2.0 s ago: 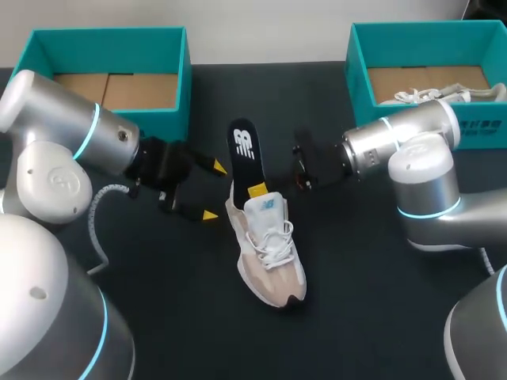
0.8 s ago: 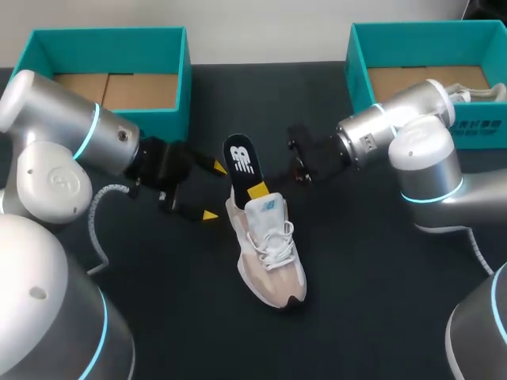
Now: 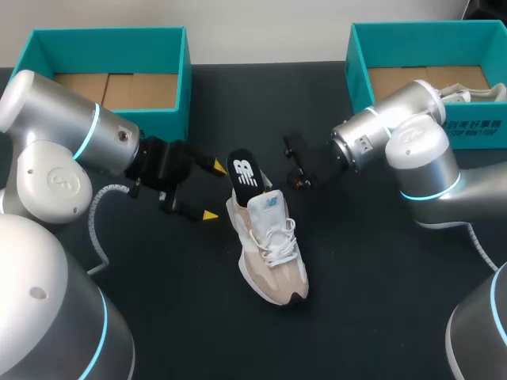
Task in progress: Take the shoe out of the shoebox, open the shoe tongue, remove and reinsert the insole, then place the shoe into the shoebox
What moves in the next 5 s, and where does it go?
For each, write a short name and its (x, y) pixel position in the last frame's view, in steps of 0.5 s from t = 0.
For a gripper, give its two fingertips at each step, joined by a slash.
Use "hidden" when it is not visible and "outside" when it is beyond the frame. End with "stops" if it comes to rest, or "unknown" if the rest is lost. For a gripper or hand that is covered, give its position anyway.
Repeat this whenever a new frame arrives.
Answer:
black insole with white logo: (259, 217) (259, 218) (261, 228) (263, 233) (263, 233) (264, 241) stops
robot's left gripper: (222, 181)/(215, 219) (222, 181)/(215, 219) (222, 181)/(215, 219) (222, 181)/(215, 219) (222, 181)/(215, 219) (222, 181)/(215, 219) (222, 181)/(215, 219) (222, 181)/(215, 219) (222, 181)/(215, 219) (223, 181)/(215, 219) (200, 162)/(187, 200)
robot's right gripper: (252, 211)/(251, 210) (249, 200)/(248, 198) (250, 210)/(250, 210) (251, 217)/(252, 217) (249, 203)/(250, 203) (248, 216)/(249, 216) (248, 210)/(250, 209) (249, 189)/(252, 187) (260, 151)/(264, 148) (254, 150)/(254, 150) (255, 151)/(255, 151)

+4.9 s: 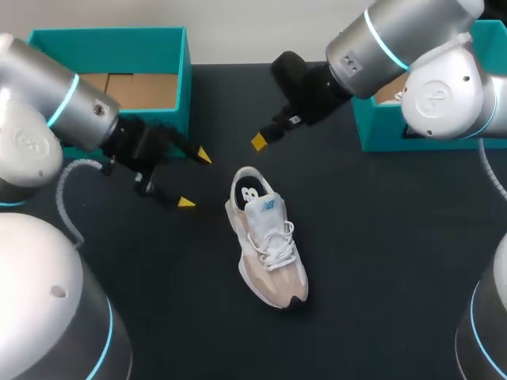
robot's left gripper: (207, 170)/(194, 207) (172, 144)/(158, 182) (159, 139)/(143, 178) (170, 133)/(152, 172) (186, 136)/(167, 174) (193, 135)/(174, 172) stops
robot's right gripper: (255, 150)/(255, 150) (255, 167)/(255, 167) (249, 181)/(249, 181) (249, 186)/(249, 186) (248, 202)/(248, 202) (250, 207)/(250, 207) (255, 217)/(255, 217) (253, 210)/(253, 210) (251, 208)/(251, 208) (249, 203)/(249, 203) (246, 209)/(246, 209)

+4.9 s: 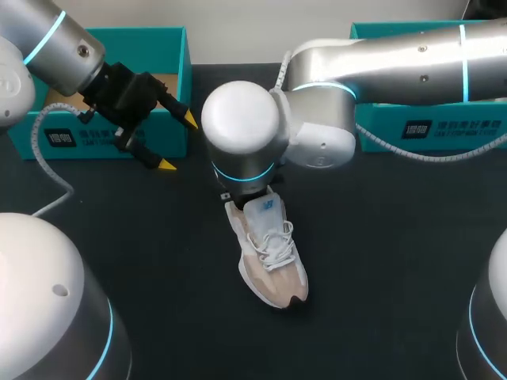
robot's right gripper: (247, 205)/(247, 205) (249, 208)/(249, 208) (253, 217)/(253, 217) (251, 219)/(251, 219) (257, 214)/(257, 214) (267, 221)/(267, 221) (263, 217)/(263, 217) (251, 227)/(274, 219) (240, 227)/(278, 213) (240, 224)/(281, 211) (254, 222)/(270, 217)

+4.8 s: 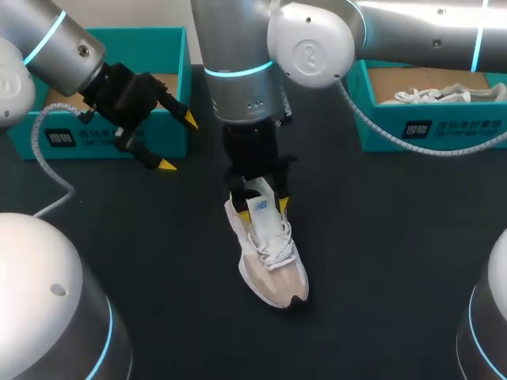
beige and white sneaker: (267, 240) (267, 240) (267, 240) (267, 240) (267, 240) (267, 240) (267, 240) (267, 240) (270, 240) (276, 241) (286, 227)
black insole with white logo: (265, 244) (265, 244) (265, 244) (265, 244) (265, 244) (265, 244) (265, 244) (265, 244) (268, 244) (275, 245) (285, 232)
robot's right gripper: (249, 226)/(277, 216) (257, 218)/(266, 215) (257, 215)/(267, 212) (258, 215)/(272, 210) (244, 205)/(271, 178) (249, 201)/(261, 168) (242, 192)/(251, 159) (245, 197)/(247, 164) (246, 199)/(244, 172) (252, 193)/(252, 188) (278, 187)/(279, 181)

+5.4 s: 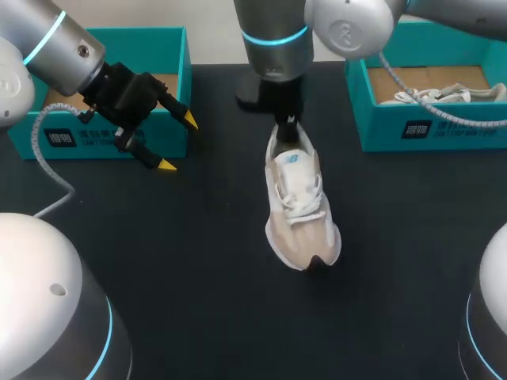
beige and white sneaker: (299, 199) (317, 174) (328, 168) (379, 120) (402, 101) (406, 98) (424, 84) (453, 62) (481, 40) (480, 25) (475, 15)
black insole with white logo: (299, 204) (316, 180) (327, 174) (379, 127) (402, 107) (405, 105) hidden hidden hidden hidden hidden
robot's right gripper: (293, 150)/(294, 145) (308, 123)/(309, 117) (321, 118)/(322, 112) (373, 76)/(374, 70) (400, 59)/(401, 53) (408, 53)/(410, 47) (430, 42)/(432, 37) (463, 19)/(465, 14) (477, 11)/(478, 7) (494, 7)/(497, 3) (504, 4)/outside

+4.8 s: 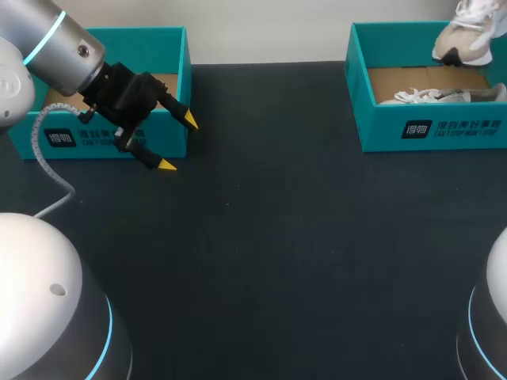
beige and white sneaker: (480, 16) (467, 13) (454, 9) (451, 17) (444, 31) (439, 43) (435, 53) (431, 62) (428, 68) stops
robot's right gripper: (501, 6)/(505, 3) outside outside outside (505, 33)/outside (496, 48)/(502, 48) (491, 57)/(497, 57) (483, 67)/(489, 67) (477, 77)/(483, 77) (476, 78)/(482, 78) (471, 73)/(487, 73)

